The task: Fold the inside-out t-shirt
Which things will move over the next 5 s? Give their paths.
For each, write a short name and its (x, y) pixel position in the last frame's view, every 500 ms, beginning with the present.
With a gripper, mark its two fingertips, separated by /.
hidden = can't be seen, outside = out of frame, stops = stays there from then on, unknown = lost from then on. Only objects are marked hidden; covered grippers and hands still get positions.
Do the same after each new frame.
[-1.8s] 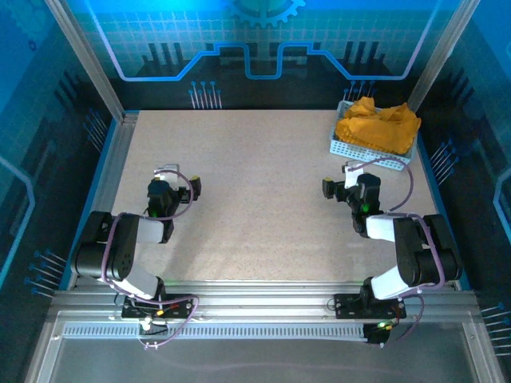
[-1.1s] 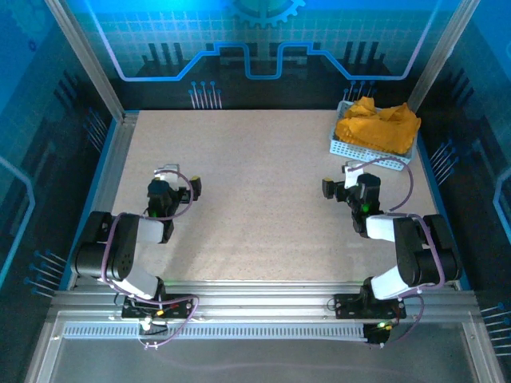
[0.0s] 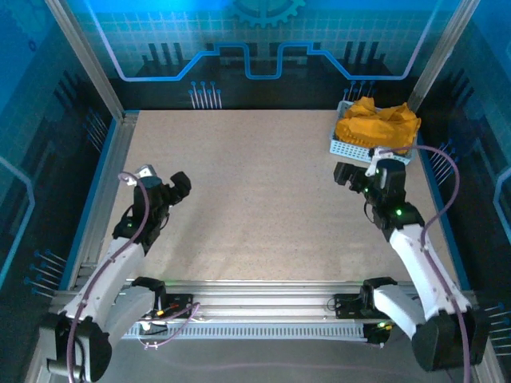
orange t-shirt: (378, 128) (378, 128) (378, 127) (377, 126) (378, 124) (382, 110) (343, 114) (281, 187) (268, 201) (268, 201) (256, 177)
robot's left gripper: (157, 192)/(181, 177) (184, 193)/(208, 186) (188, 192)/(212, 187) (188, 193)/(212, 188) (189, 193)/(213, 188) (191, 193)/(214, 187) (190, 195)/(212, 189) (187, 198)/(210, 191) (210, 190)/(235, 184) (234, 194)/(245, 192) (221, 157)/(222, 157)
robot's right gripper: (342, 164)/(370, 170) (351, 119)/(378, 128) (357, 120)/(380, 130) (373, 134)/(373, 134) (389, 109)/(390, 110) (399, 82)/(401, 83) (359, 61)/(360, 61) (284, 164)/(296, 162) (294, 188)/(314, 187) (286, 205)/(303, 205) (295, 174)/(295, 174)

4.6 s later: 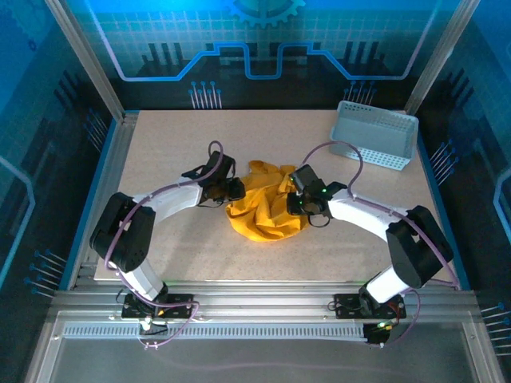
orange t-shirt: (267, 201) (253, 171) (272, 194) (278, 202) (279, 203) (283, 203) (295, 207) (300, 210) (300, 210) (274, 187) (253, 182)
robot's left gripper: (238, 194)/(242, 193) (203, 139)/(203, 139) (231, 175)/(231, 175) (227, 200)/(246, 199) (170, 200)/(189, 187) (190, 202)/(210, 189) (228, 186)/(251, 179) (253, 201)/(276, 198) (278, 203)/(283, 203) (255, 162)/(255, 162) (221, 140)/(221, 140)
robot's right gripper: (291, 205)/(298, 205) (298, 158)/(299, 158) (308, 175)/(321, 176) (290, 187)/(310, 185) (236, 206)/(257, 197) (284, 201)/(284, 201) (350, 226)/(350, 226) (352, 229)/(353, 229) (348, 228)/(349, 229) (333, 196)/(333, 196) (329, 167)/(329, 167)

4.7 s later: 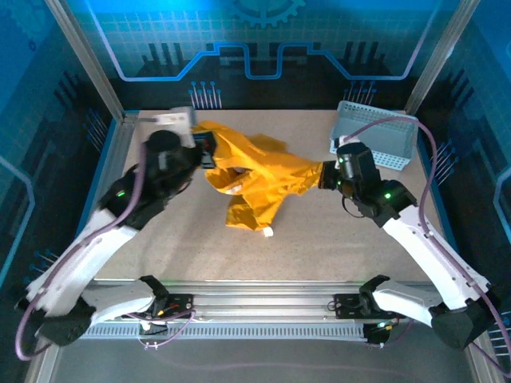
orange t-shirt: (257, 172) (250, 190) (246, 200) (246, 200) (250, 199) (256, 191) (254, 193) (252, 200) (252, 200) (254, 198) (255, 205)
robot's left gripper: (213, 133)/(213, 133) (245, 171)/(245, 171) (217, 204)/(238, 204) (224, 229)/(244, 232) (236, 222)/(238, 223) (193, 176)/(194, 176) (165, 197)/(165, 197) (170, 203)/(170, 203) (171, 202)/(171, 202) (153, 193)/(153, 192) (160, 213)/(160, 213)
robot's right gripper: (327, 166)/(328, 167) (326, 189)/(327, 189) (333, 196)/(334, 196) (338, 196)/(338, 196) (343, 193)/(344, 193) (357, 161)/(357, 161) (324, 179)/(329, 179) (319, 180)/(336, 182) (308, 190)/(314, 191) (359, 179)/(359, 179) (338, 220)/(355, 225)

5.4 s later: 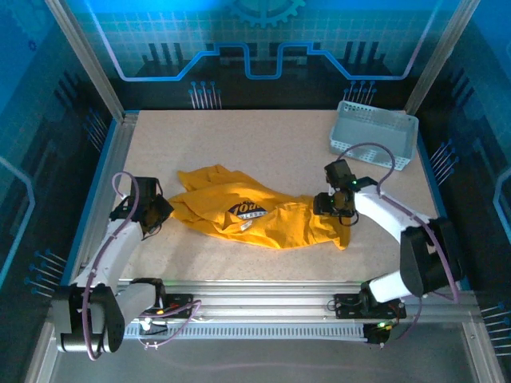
orange t-shirt: (256, 211) (255, 206) (255, 200) (261, 179) (273, 175) (273, 204) (269, 206) (270, 205) (270, 205) (269, 204) (262, 198)
robot's left gripper: (162, 212)/(162, 212) (163, 212)/(163, 212) (159, 192)/(159, 192) (142, 165)/(142, 165) (92, 145)/(92, 145) (172, 160)/(172, 160) (177, 189)/(187, 179) (205, 169)/(228, 165) (202, 161)/(222, 158) (209, 165)/(221, 163) (195, 151)/(195, 151)
robot's right gripper: (319, 209)/(337, 210) (318, 206)/(320, 206) (342, 176)/(342, 176) (375, 148)/(375, 148) (478, 121)/(479, 121) (357, 94)/(358, 94) (337, 127)/(337, 127) (333, 132)/(334, 132) (332, 126)/(332, 126) (329, 125)/(330, 125) (326, 114)/(327, 114)

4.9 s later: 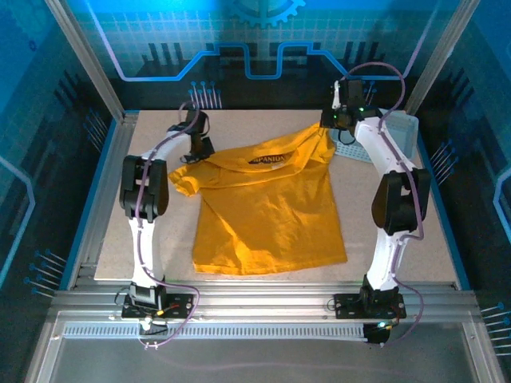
orange t-shirt: (266, 203) (247, 176) (245, 175) (245, 175) (247, 178) (254, 189) stops
robot's left gripper: (203, 156)/(203, 156) (185, 115)/(185, 115) (170, 138)/(187, 127) (184, 188)/(202, 176) (196, 220)/(215, 210) (199, 236)/(222, 226) (214, 226)/(240, 225) (224, 239)/(250, 238) (219, 179)/(243, 171) (230, 155)/(249, 147) (232, 140)/(248, 132)
robot's right gripper: (327, 118)/(327, 118) (318, 99)/(318, 99) (309, 107)/(328, 108) (285, 169)/(306, 168) (289, 212)/(309, 214) (310, 222)/(330, 230) (297, 220)/(319, 223) (303, 240)/(326, 245) (305, 226)/(328, 231) (293, 223)/(315, 226) (291, 229)/(313, 230)

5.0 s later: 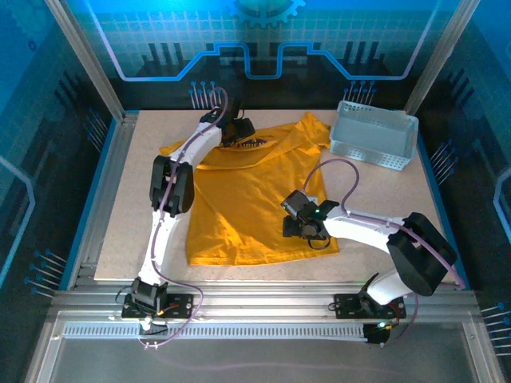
robot's left gripper: (232, 139)/(248, 132) (231, 147)/(246, 139) (230, 149)/(239, 143) (229, 140)/(230, 140) (224, 120)/(225, 119) (211, 141)/(224, 134) (210, 162)/(231, 158) (256, 239)/(273, 253) (259, 259)/(272, 273) (263, 260)/(270, 268) (261, 255)/(266, 259)
robot's right gripper: (291, 229)/(313, 230) (291, 229)/(314, 231) (292, 230)/(315, 231) (294, 231)/(317, 232) (296, 233)/(319, 236) (302, 235)/(324, 239) (316, 228)/(339, 234) (327, 225)/(350, 233) (324, 226)/(347, 234) stops

